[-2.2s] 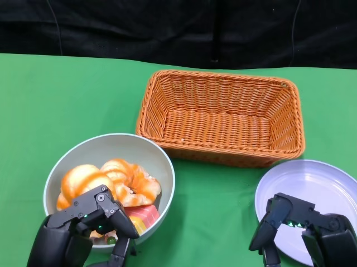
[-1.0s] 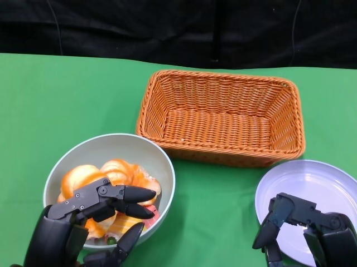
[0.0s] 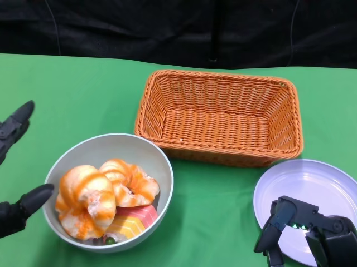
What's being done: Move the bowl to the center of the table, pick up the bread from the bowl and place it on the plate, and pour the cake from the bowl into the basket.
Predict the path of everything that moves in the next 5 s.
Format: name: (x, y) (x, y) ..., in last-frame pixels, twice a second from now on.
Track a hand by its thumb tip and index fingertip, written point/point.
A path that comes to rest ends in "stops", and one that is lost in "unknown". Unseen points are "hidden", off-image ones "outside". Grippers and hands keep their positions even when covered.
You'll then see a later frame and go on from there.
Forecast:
pale blue-grey bowl: (109, 192) (109, 192) (109, 192) (120, 195) (148, 202) (169, 208) (189, 212) stops
large orange-glazed bread ring: (86, 202) (86, 202) (86, 202) (97, 205) (125, 212) (146, 216) (166, 220) (162, 221) (161, 223) (163, 222) (174, 205)
orange-striped bread ring: (129, 184) (129, 184) (129, 184) (139, 186) (164, 193) (185, 200) (205, 207) (201, 209) (200, 211) (202, 213) (206, 211)
yellow striped cake slice: (124, 230) (124, 230) (124, 230) (135, 232) (162, 241) (183, 250) (201, 259) (197, 259) (193, 260) (190, 260) (189, 257)
salmon-pink striped cake slice: (139, 215) (139, 215) (139, 215) (149, 219) (176, 227) (196, 237) (214, 246) (214, 247) (212, 250) (210, 252) (209, 249)
left robot hand: (52, 186)/(32, 102) (44, 184)/(22, 131) (53, 178)/(45, 160) (68, 167)/(70, 165) (96, 173)/(98, 169) (119, 177)/(120, 171) (141, 181)/(142, 173) (138, 183)/(139, 175) (122, 170)/(119, 161) (102, 154)/(93, 140) (103, 157)/(95, 142)
right robot hand: (271, 239)/(255, 251) (271, 241)/(255, 253) (271, 244)/(256, 255) (269, 244)/(254, 256) (258, 241)/(238, 226) (227, 240)/(208, 196) (191, 241)/(176, 169) (177, 235)/(164, 171) (174, 232)/(160, 185) (179, 229)/(163, 200) (194, 215)/(176, 190)

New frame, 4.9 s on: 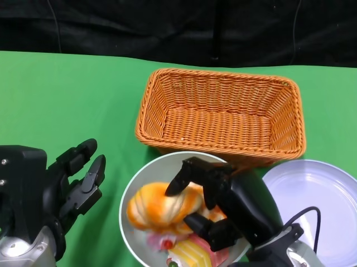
large orange-glazed bread ring: (166, 209) (209, 189) (253, 170) (296, 151) (310, 187) (314, 193) (313, 191) (312, 193) stops
left robot hand: (103, 156)/(95, 141) (102, 158)/(94, 143) (101, 159)/(94, 144) (100, 160)/(94, 145) (100, 162)/(95, 147) (101, 163)/(96, 149) (102, 164)/(98, 150) (103, 164)/(99, 150) stops
right robot hand: (185, 219)/(167, 194) (229, 202)/(212, 175) (274, 184)/(258, 156) (319, 167)/(303, 137) (327, 201)/(307, 171) (327, 216)/(313, 164) (298, 219)/(289, 149) (252, 220)/(242, 143) (211, 226)/(198, 146) (200, 238)/(180, 169) (193, 242)/(173, 176)

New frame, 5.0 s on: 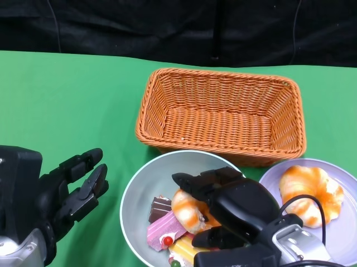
orange-striped bread ring: (202, 210) (199, 210) (204, 215) (216, 192) (242, 168) (309, 145) (320, 168) (311, 194) (300, 203) (291, 209) (292, 211)
yellow striped cake slice: (190, 253) (193, 256) (187, 260) stops
left robot hand: (105, 165)/(101, 151) (106, 166)/(101, 151) (106, 166)/(101, 151) (106, 165)/(101, 151) (105, 165)/(100, 151) (106, 165)/(101, 151) (107, 165)/(102, 150) (109, 168)/(104, 152) (109, 171)/(104, 155) (109, 177)/(108, 159) (107, 202)/(124, 172)
right robot hand: (193, 242)/(173, 176) (192, 233)/(168, 195) (195, 235)/(181, 209) (207, 211)/(194, 186) (232, 186)/(219, 160) (297, 164)/(281, 135) (310, 188)/(293, 157) (310, 216)/(292, 166) (296, 218)/(291, 155) (282, 214)/(291, 148) (287, 212)/(287, 160)

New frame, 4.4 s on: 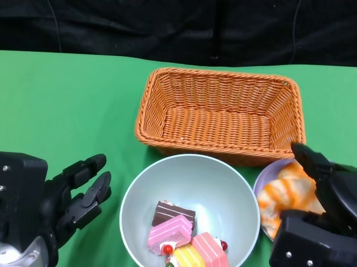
pale blue-grey bowl: (190, 217) (190, 217) (190, 217) (190, 217) (190, 217) (189, 217) (185, 214) (183, 208) (189, 182) (207, 138) (222, 116)
yellow striped cake slice: (187, 260) (187, 260) (187, 260) (187, 260) (187, 260) (185, 261) (185, 258) (186, 254) (196, 227) (213, 189) hidden
salmon-pink striped cake slice: (210, 251) (210, 251) (210, 251) (210, 251) (210, 251) (208, 251) (208, 248) (208, 242) (218, 213) (234, 174) hidden
purple-pink cake slice with cherry: (170, 235) (170, 235) (170, 235) (170, 235) (170, 234) (169, 235) (167, 231) (165, 227) (174, 201) (190, 166) hidden
chocolate striped cake slice: (173, 216) (173, 216) (173, 216) (173, 216) (173, 216) (173, 216) (170, 214) (165, 212) (171, 189) (184, 156) hidden
left robot hand: (109, 172)/(104, 157) (107, 197)/(121, 170) (105, 221)/(137, 183) (106, 243)/(152, 199) (117, 253)/(163, 231) (130, 262)/(166, 253) (136, 266)/(157, 259) (139, 266)/(157, 254) (146, 244)/(163, 226) (169, 196)/(182, 171) (197, 158)/(197, 128)
right robot hand: (281, 215)/(292, 145) (286, 212)/(287, 157) (291, 210)/(283, 169) (296, 208)/(280, 179) (299, 210)/(286, 181) (300, 212)/(289, 182) (300, 214)/(289, 183) (302, 215)/(290, 184) (301, 222)/(288, 207) (296, 235)/(283, 242) (293, 242)/(279, 255)

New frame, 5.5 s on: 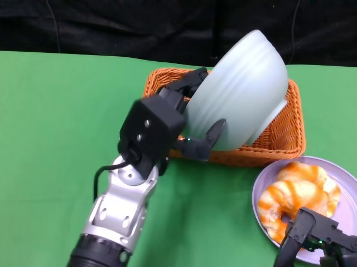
pale blue-grey bowl: (237, 93) (216, 85) (195, 92) (191, 96) (199, 97) (206, 98) (201, 122) (192, 151) (184, 172) (178, 179) (174, 180)
orange wicker basket: (221, 117) (220, 116) (220, 117) (219, 118) (217, 119) (216, 121) (215, 121) (214, 121) (213, 117) (210, 109) (208, 105)
left robot hand: (224, 121)/(212, 85) (197, 97)/(179, 84) (166, 97)/(164, 91) (160, 108)/(162, 97) (170, 120)/(165, 100) (179, 133)/(168, 103) (173, 166)/(169, 134) (162, 203)/(169, 172) (153, 229)/(168, 201) (145, 237)/(163, 218) (139, 242)/(172, 219)
right robot hand: (290, 250)/(276, 266) (289, 251)/(275, 266) (288, 251)/(273, 266) (286, 252)/(272, 266) stops

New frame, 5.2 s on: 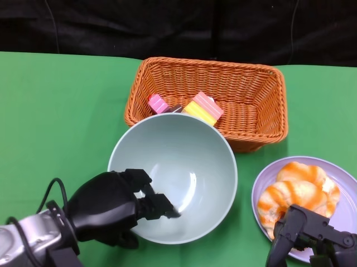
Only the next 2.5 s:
pale blue-grey bowl: (172, 178) (170, 177) (168, 177) stops
left robot hand: (137, 244)/(179, 215) (138, 235)/(168, 197) (140, 227)/(157, 179) (139, 221)/(147, 171) (131, 221)/(140, 201) (126, 221)/(136, 220)
right robot hand: (285, 250)/(269, 266) (278, 243)/(264, 257) (271, 236)/(259, 248) (266, 231)/(254, 241) (263, 235)/(251, 245) (262, 238)/(249, 248)

